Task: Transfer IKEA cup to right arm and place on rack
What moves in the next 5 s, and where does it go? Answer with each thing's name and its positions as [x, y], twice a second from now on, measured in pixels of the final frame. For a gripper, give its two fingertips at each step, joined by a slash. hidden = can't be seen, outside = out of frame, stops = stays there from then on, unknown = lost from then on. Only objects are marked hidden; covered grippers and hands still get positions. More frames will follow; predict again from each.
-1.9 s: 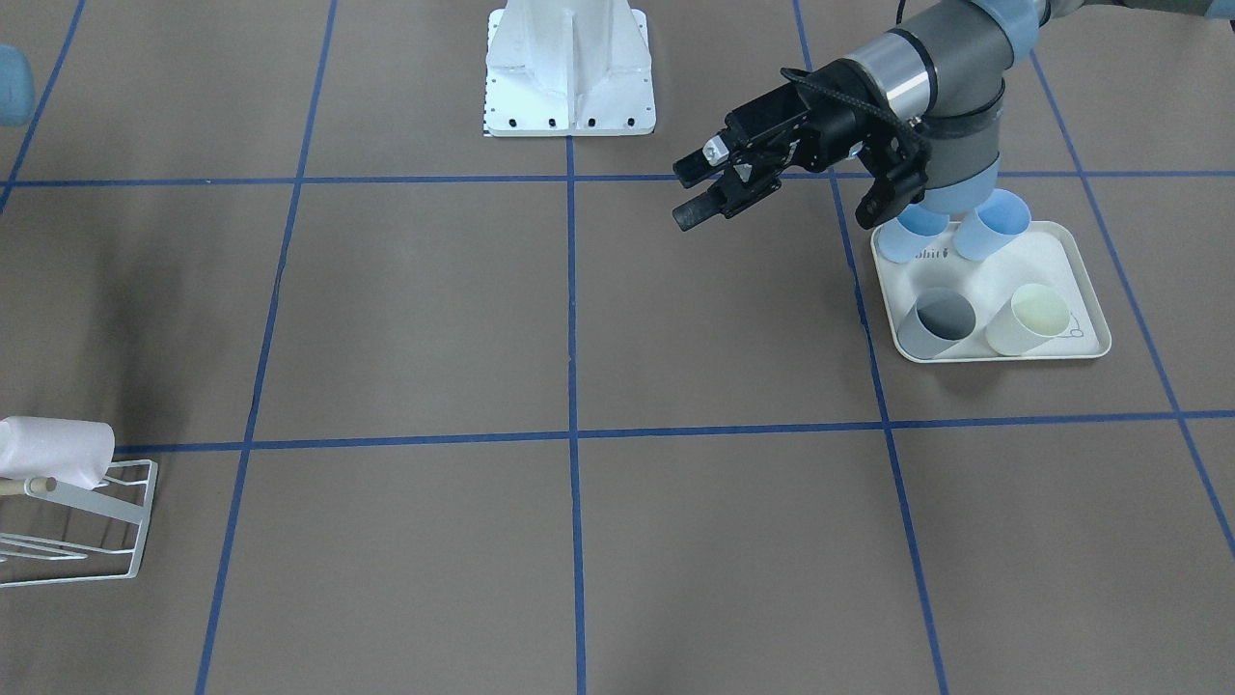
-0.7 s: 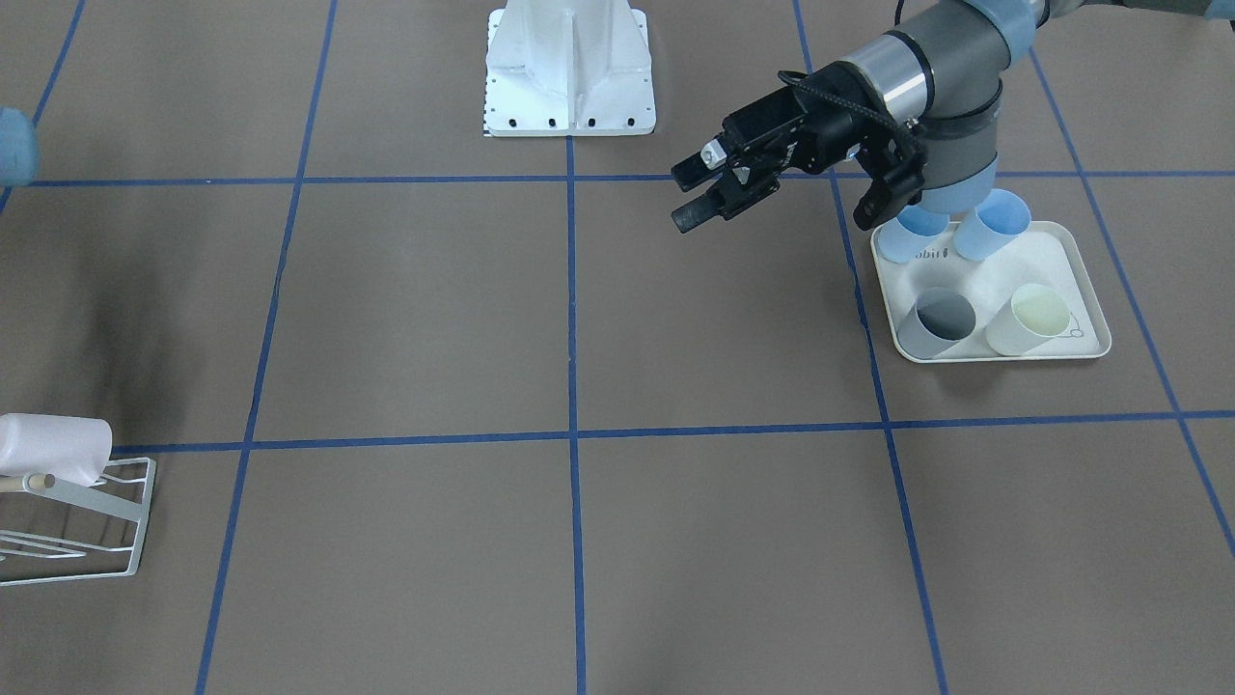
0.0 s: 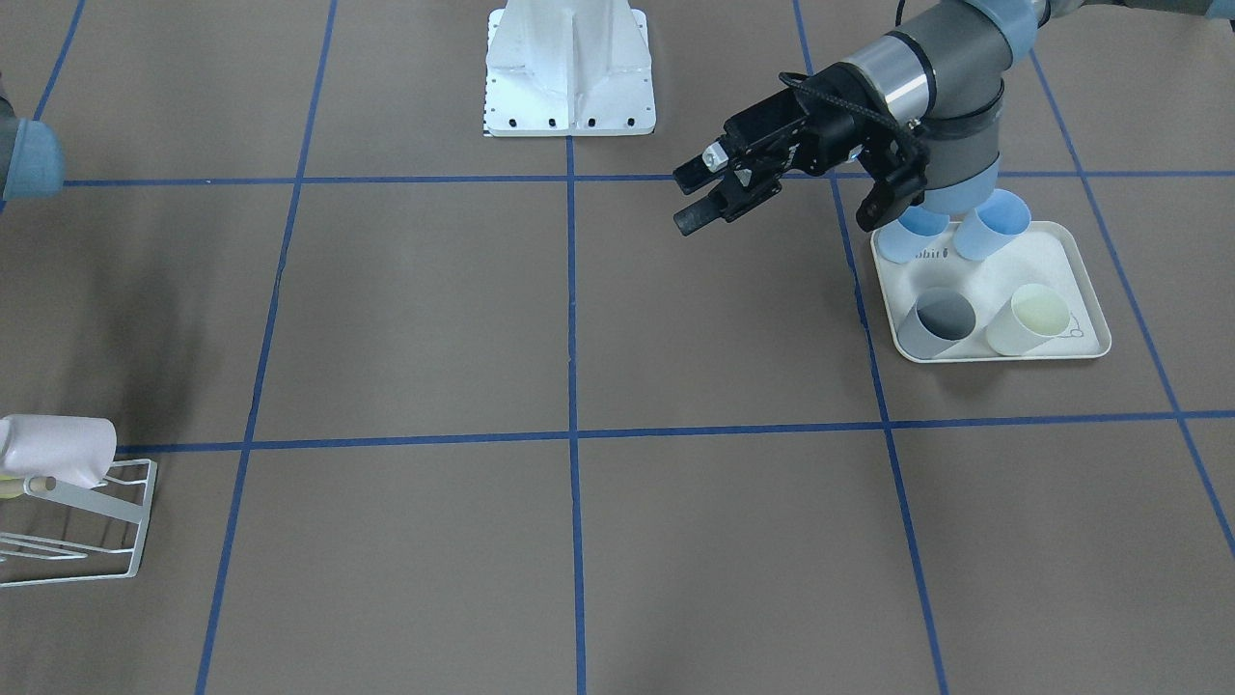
cream white cup: [1029, 320] [1029, 320] [1029, 320] [1029, 320] [1029, 320] [1029, 320] [1029, 320] [1029, 320] [1027, 316] [1017, 291] [1008, 265]
robot's left gripper: [678, 226]/[678, 185] [745, 246]/[736, 201] [932, 282]/[897, 231] [1157, 306]/[1084, 275] [1194, 327]/[1116, 312] [1178, 331]/[1108, 322] [1122, 328]/[1060, 317] [1091, 325]/[1038, 315] [1061, 318]/[1047, 315] [1113, 310]/[1112, 310] [1131, 260]/[1129, 260]
robot's right gripper: outside outside [88, 408]/outside [207, 337]/[131, 354] [256, 322]/[183, 340] [260, 327]/[187, 344] [263, 331]/[190, 347] [268, 332]/[195, 347] [280, 331]/[207, 345] [295, 326]/[222, 341] [337, 304]/[270, 322]

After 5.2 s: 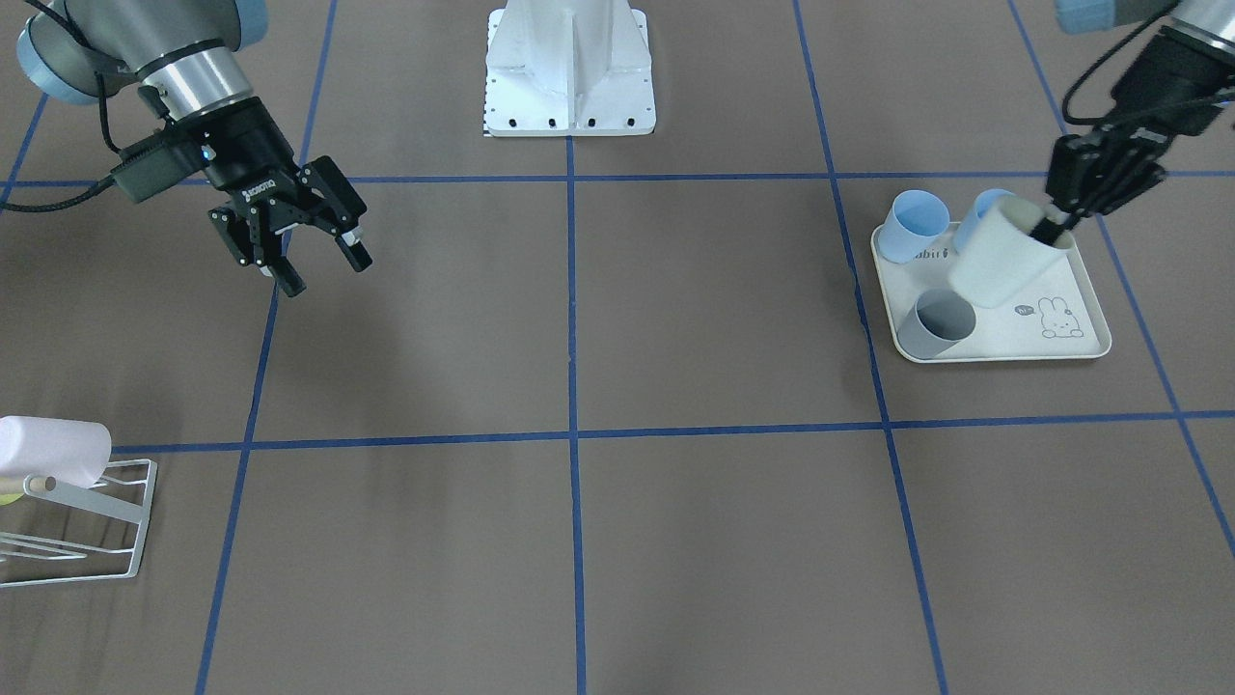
cream white cup: [1003, 253] [869, 186] [734, 119] [610, 57] [597, 45] [582, 33] [563, 22] [548, 13] [537, 8] [528, 7] [519, 6]
robot's left gripper: [1045, 246]/[1044, 245] [770, 212]/[769, 211] [663, 119]/[663, 118] [626, 80]/[626, 78] [616, 58]/[616, 57] [600, 46]/[600, 45] [580, 33]/[581, 32] [566, 27]/[566, 26] [555, 20]/[555, 19] [544, 17]/[544, 16] [538, 17]/[538, 16]
robot's right gripper: [363, 270]/[301, 293] [394, 169]/[350, 210] [388, 68]/[385, 124] [406, 27]/[415, 85] outside/[474, 58] outside/[499, 46] outside/[500, 43] outside/[495, 45] outside/[489, 54] stops

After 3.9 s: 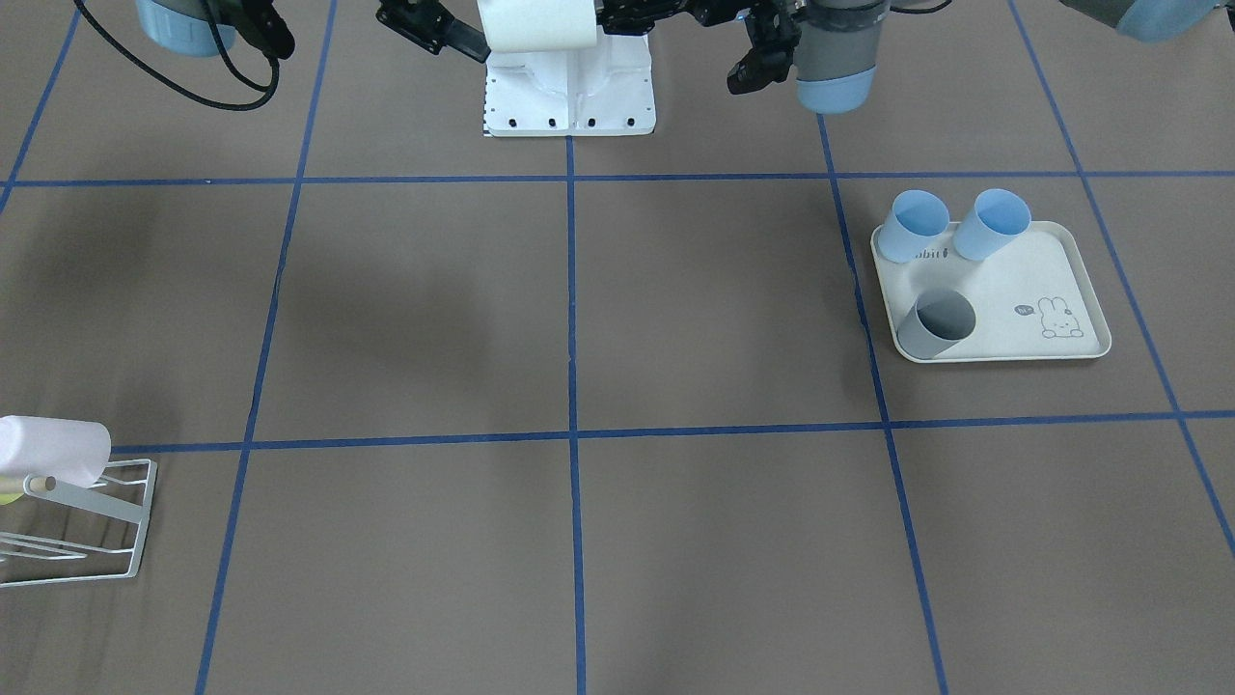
cream white cup: [538, 8] [530, 7] [521, 6] [515, 7] [514, 10] [474, 51] [414, 113] [351, 177] hidden hidden hidden
robot's left gripper: [556, 21]/[556, 20] [546, 17]/[546, 16] [539, 18]/[539, 17] [533, 19]/[533, 18] [531, 21]/[531, 20] [539, 36]/[540, 3] [569, 63]/[569, 9] [601, 116]/[577, 57] [643, 169]/[589, 109] [684, 186]/[615, 122] [744, 194]/[667, 139]
robot's right gripper: outside/[490, 52] outside/[488, 55] outside/[493, 52] outside/[495, 53] [499, 7]/[503, 49] [495, 11]/[500, 54] [447, 63]/[450, 103] [345, 160]/[327, 198] [106, 268]/[63, 286] outside outside

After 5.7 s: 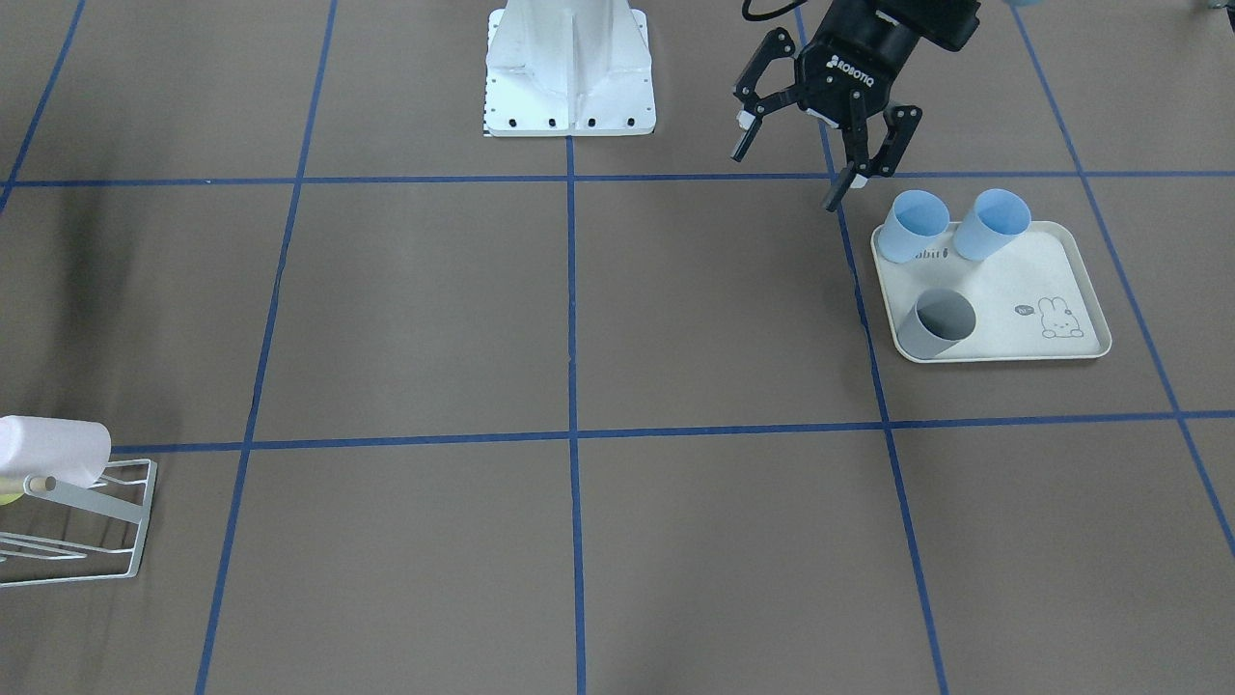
robot's left gripper: [822, 209]/[739, 164] [831, 208]/[746, 162] [827, 195]/[741, 147] [827, 192]/[741, 143] [828, 191]/[742, 142] [829, 194]/[743, 146] [828, 192]/[741, 143] [828, 189]/[741, 139] [832, 188]/[745, 138] [930, 199]/[836, 161] [1087, 197]/[985, 174]
robot's right gripper: outside outside outside outside outside outside outside outside outside outside [97, 349]/[33, 352]

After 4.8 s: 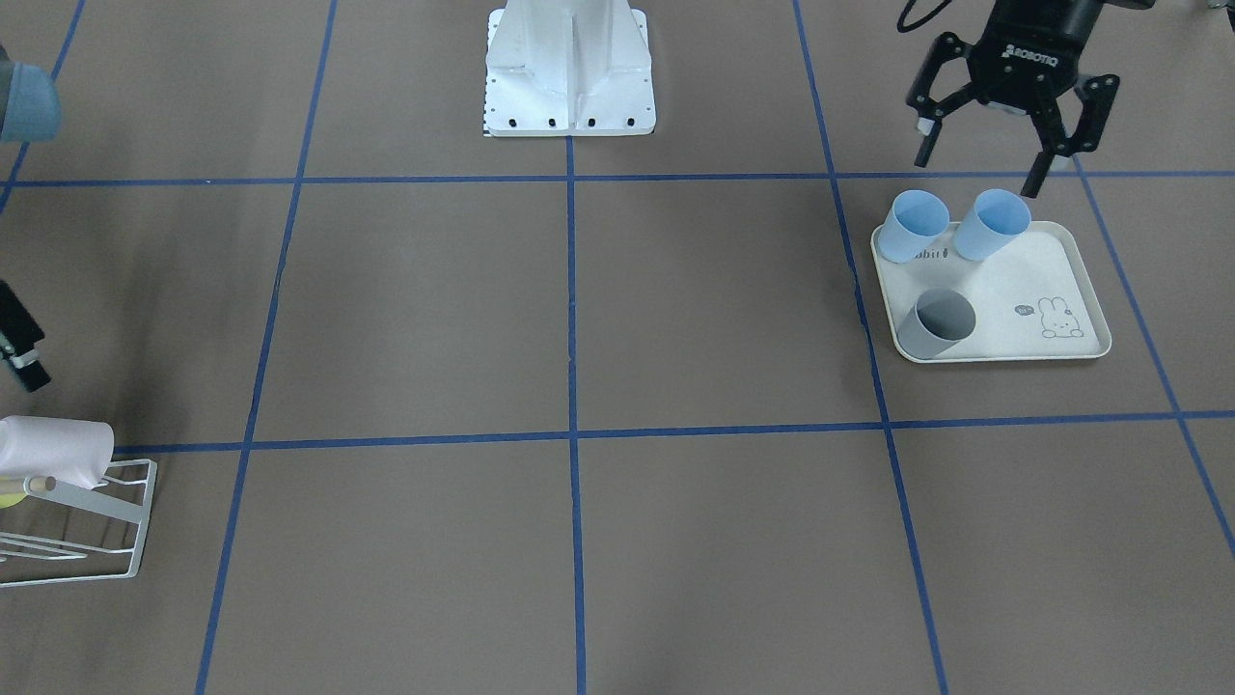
robot's left gripper: [1020, 197]/[921, 169] [1133, 193]/[1041, 165] [1195, 153]/[1117, 135] [1179, 154]/[1109, 139] [1122, 197]/[1057, 178] [1099, 231]/[1035, 214] [1075, 237]/[1014, 222] [1061, 235]/[1002, 219] [1041, 235]/[999, 224] [1014, 230]/[1013, 230] [1064, 222]/[1063, 221]
robot's right gripper: [32, 391]/outside [149, 301]/[78, 316] [220, 237]/[153, 270] [245, 215]/[181, 254] [229, 236]/[164, 269] [217, 250]/[149, 278] stops

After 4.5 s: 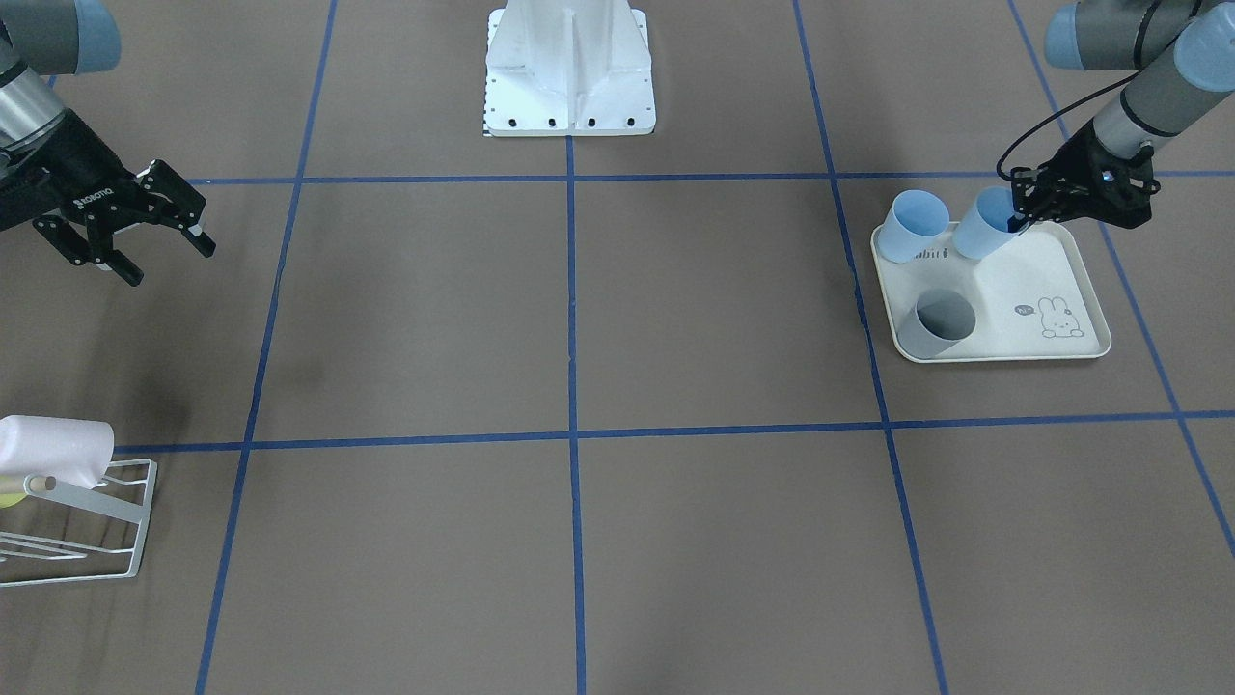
light blue cup: [990, 222] [1005, 243] [1020, 264] [926, 266] [781, 259] [680, 246] [661, 220] [642, 195] [635, 189] [628, 183] [613, 175]
robot's left gripper: [1014, 230]/[1013, 230] [1065, 222]/[1063, 221] [1105, 256]/[1103, 255] [920, 269]/[919, 269] [766, 273]/[765, 273] [690, 254]/[690, 253] [665, 233]/[666, 232] [644, 212]/[644, 211] [635, 201]/[635, 199] [627, 196]/[628, 195] [615, 195]/[616, 194]
robot's right gripper: [209, 255]/[142, 281] [209, 255]/[141, 281] [233, 256]/[169, 281] [289, 242]/[234, 268] [317, 211]/[278, 241] [346, 179]/[316, 212] [393, 155]/[369, 188] [429, 147]/[407, 179] [441, 144]/[422, 175] [459, 129]/[445, 165] [469, 113]/[462, 154]

